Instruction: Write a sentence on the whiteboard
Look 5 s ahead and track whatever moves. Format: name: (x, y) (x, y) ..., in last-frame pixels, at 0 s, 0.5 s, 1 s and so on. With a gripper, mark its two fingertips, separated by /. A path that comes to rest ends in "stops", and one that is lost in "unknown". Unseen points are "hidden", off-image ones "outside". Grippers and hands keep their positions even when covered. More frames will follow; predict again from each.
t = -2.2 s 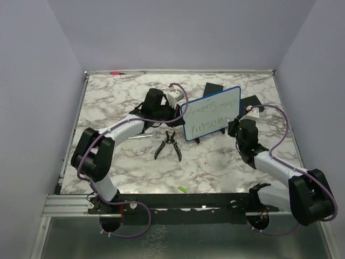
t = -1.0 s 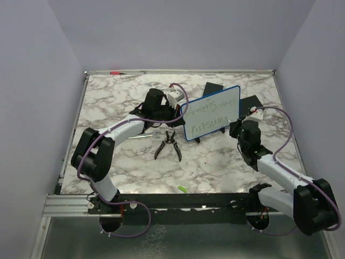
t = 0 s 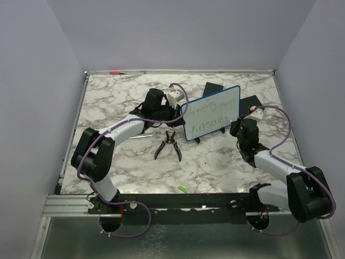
white marker pen: (239, 126) (239, 126) (239, 126) (244, 127) (247, 130) (245, 132) (242, 136) stops
robot's left gripper: (184, 122)/(185, 122) (184, 122)/(185, 122) (184, 122)/(185, 122) (184, 122)/(185, 122) (181, 122)/(185, 125) (173, 120)/(182, 128) (164, 134)/(175, 145) (176, 170)/(185, 179) (175, 186)/(182, 196) (176, 184)/(184, 196) (180, 182)/(186, 192)
robot's right gripper: (234, 123)/(235, 123) (234, 123)/(234, 123) (234, 122)/(235, 123) (240, 122)/(240, 122) (245, 125)/(245, 125) (242, 126)/(243, 127) (234, 133)/(235, 133) (235, 132)/(235, 132) stops

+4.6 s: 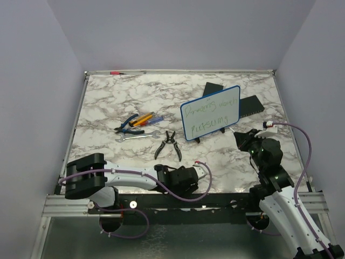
white marker pen: (240, 137) (240, 138) (240, 138) (240, 138) (241, 138) (241, 138) (241, 138) (241, 138) (241, 138) (238, 137) (223, 141)
robot's left gripper: (177, 185)/(184, 196) (180, 182)/(186, 191) (184, 168)/(192, 176) (185, 167)/(193, 179) (181, 178)/(188, 189) (179, 181)/(185, 193) (178, 178)/(185, 188) (181, 181)/(186, 187) (182, 185)/(184, 189) (183, 184)/(183, 184) (182, 149)/(182, 149)
robot's right gripper: (236, 133)/(237, 133) (236, 133)/(237, 134) (236, 134)/(237, 134) (237, 134)/(237, 134) (237, 134)/(238, 134) (238, 135)/(238, 135) (238, 135)/(238, 135) (237, 135)/(238, 135) (238, 135)/(238, 135) (238, 133)/(238, 133) (222, 137)/(223, 136)

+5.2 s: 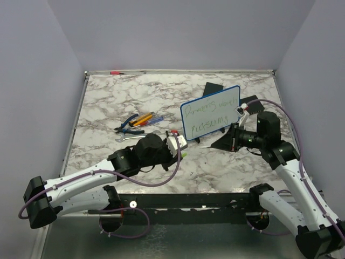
green marker cap: (183, 156) (187, 166) (188, 166) (189, 167) (189, 167) (189, 167) (186, 170) (182, 174) (177, 177) (174, 178) (173, 178)
white marker pen: (216, 146) (211, 153) (208, 156) (205, 160) (204, 160) (203, 161) (201, 164) (194, 167) (190, 169) (187, 170) (185, 170)
robot's left gripper: (182, 157)/(182, 157) (186, 167)/(186, 168) (187, 168)/(187, 168) (188, 168)/(188, 168) (188, 168)/(188, 168) (188, 168)/(188, 168) (186, 170)/(187, 170) (181, 174)/(181, 174) (176, 177)/(176, 177) (174, 178)/(174, 178) (172, 178)/(172, 178)
robot's right gripper: (212, 145)/(213, 145) (209, 151)/(209, 151) (207, 155)/(207, 155) (206, 158)/(206, 158) (205, 159)/(205, 159) (204, 160)/(204, 160) (199, 164)/(199, 163) (190, 169)/(190, 169) (183, 172)/(183, 172) (180, 173)/(181, 173) (179, 174)/(179, 174)

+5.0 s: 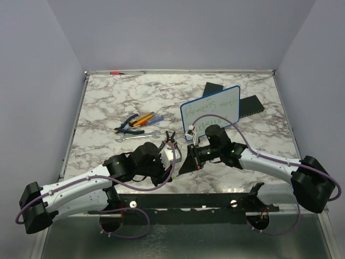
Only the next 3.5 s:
green marker cap: (173, 178) (174, 173) (176, 168) (182, 166) (191, 166) (190, 168) (187, 170) (187, 170)
white marker pen: (185, 170) (187, 167) (189, 163) (194, 162) (203, 164) (202, 171) (199, 175) (199, 175)
robot's left gripper: (172, 178)/(172, 178) (171, 176)/(171, 176) (171, 176)/(171, 176) (171, 144)/(179, 155) (164, 137)/(177, 147) (157, 133)/(172, 141) (136, 123)/(155, 126) (103, 119)/(125, 113)
robot's right gripper: (179, 174)/(179, 174) (178, 173)/(178, 173) (177, 172)/(178, 172) (198, 158)/(198, 158) (199, 164)/(199, 164) (198, 160)/(209, 160) (214, 138)/(230, 142) (241, 123)/(259, 127)

